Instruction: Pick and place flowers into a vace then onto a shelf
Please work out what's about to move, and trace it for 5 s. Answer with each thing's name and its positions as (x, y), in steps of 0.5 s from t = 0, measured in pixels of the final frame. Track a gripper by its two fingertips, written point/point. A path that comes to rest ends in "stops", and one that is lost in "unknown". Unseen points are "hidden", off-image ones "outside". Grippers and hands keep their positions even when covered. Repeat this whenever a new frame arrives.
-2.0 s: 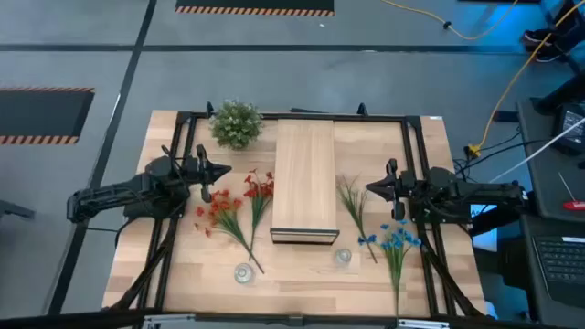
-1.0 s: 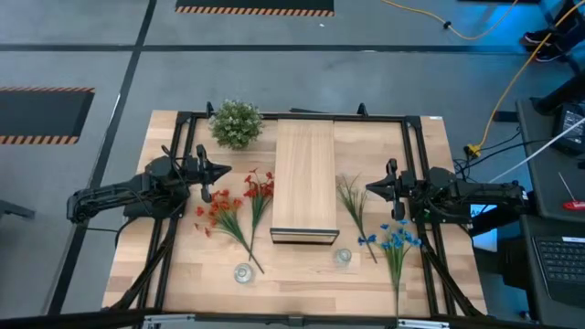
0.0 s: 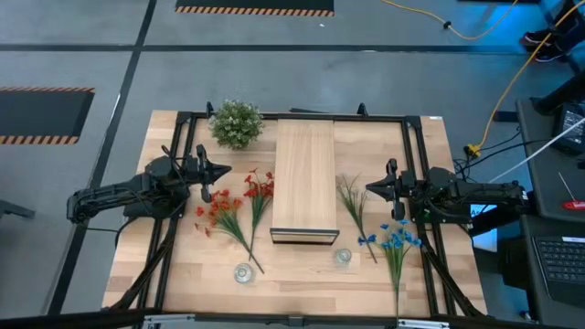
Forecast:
robot's left gripper: (232, 169)/(232, 169) (232, 169)/(232, 169) (232, 169)/(232, 169) (232, 169)/(232, 169) (232, 169)/(232, 169) (232, 167)/(232, 168) (231, 165)/(231, 165) (232, 164)/(232, 164) (238, 160)/(238, 160) (243, 159)/(243, 160) (243, 158)/(243, 159)
robot's right gripper: (367, 188)/(366, 187) (367, 188)/(366, 187) (367, 188)/(366, 187) (367, 188)/(366, 187) (367, 188)/(366, 187) (367, 188)/(367, 186) (367, 183)/(367, 181) (367, 176)/(367, 176) (364, 172)/(364, 172) (366, 178)/(366, 178) (367, 195)/(367, 195)

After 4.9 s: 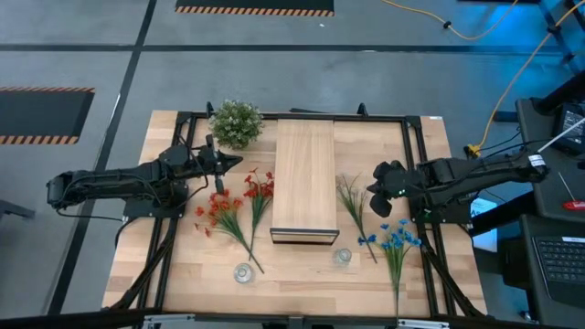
robot's right gripper: (367, 191)/(367, 191) (373, 208)/(373, 208) (371, 212)/(373, 210) (366, 219)/(374, 209) (359, 223)/(367, 213) (357, 221)/(365, 212) (354, 229)/(363, 220) (355, 229)/(364, 221) (355, 230)/(365, 222) (354, 228)/(363, 221) (356, 224)/(359, 222)

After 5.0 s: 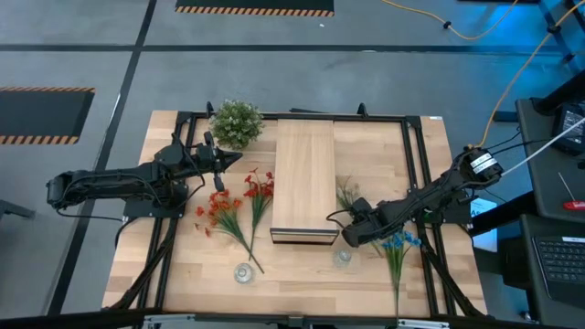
white flower bunch: (355, 211) (356, 212) (358, 203) (362, 186) (365, 175) (366, 185) (366, 212) (363, 237) (367, 242) (357, 246) (348, 247)
robot's left gripper: (243, 155)/(243, 155) (243, 155)/(243, 155) (243, 155)/(243, 155) (243, 155)/(243, 155) (243, 155)/(243, 155) (243, 155)/(243, 155) (243, 155)/(243, 155) (243, 155)/(243, 155) (243, 155)/(243, 155) (244, 161)/(244, 161) (244, 172)/(244, 172)
robot's right gripper: (356, 224)/(359, 222) (359, 223)/(359, 223) (363, 215)/(363, 215) (368, 196)/(368, 196) (363, 185)/(363, 185) (366, 197)/(367, 197) (361, 222)/(361, 222) (357, 249)/(357, 249) (355, 244)/(355, 244) (341, 252)/(341, 252) (339, 253)/(339, 252)

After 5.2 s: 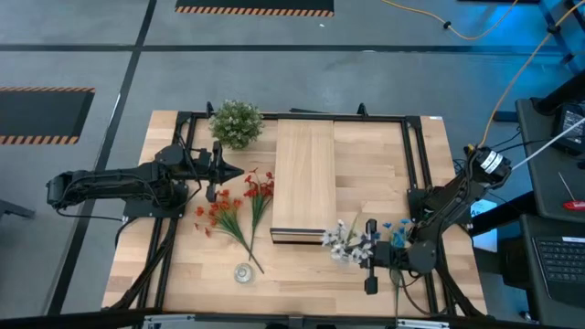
white flower bunch: (346, 246) (344, 244) (345, 241) (345, 240) (337, 244) (331, 249) stops
robot's left gripper: (244, 172)/(244, 172) (244, 175)/(244, 175) (244, 175)/(244, 175) (245, 175)/(244, 175) (244, 175)/(244, 175) (245, 174)/(244, 175) (245, 185)/(245, 185) (244, 194)/(244, 194) (242, 200)/(242, 200) stops
robot's right gripper: (338, 251)/(338, 251) (335, 249)/(335, 249) (340, 248)/(340, 247) (339, 249)/(339, 249) (337, 256)/(339, 247) (347, 260)/(350, 248) (362, 254)/(366, 243) (363, 261)/(365, 254) (351, 269)/(351, 269) (355, 258)/(355, 258) (369, 261)/(369, 261)

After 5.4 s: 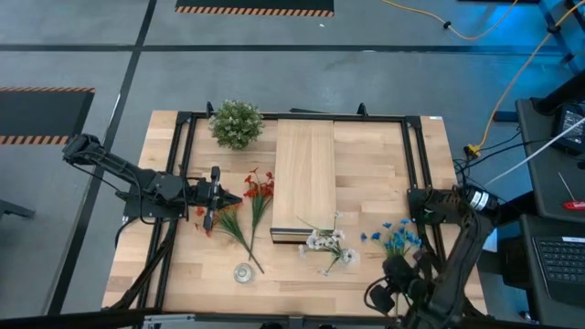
robot's right gripper: (386, 269)/(386, 269) (393, 276)/(395, 274) (387, 282)/(397, 277) (387, 287)/(401, 280) (388, 283)/(403, 278) (389, 283)/(404, 279) (387, 280)/(402, 278) (382, 275)/(393, 272) (383, 273)/(394, 271) (382, 269)/(393, 268) (385, 271)/(389, 270)

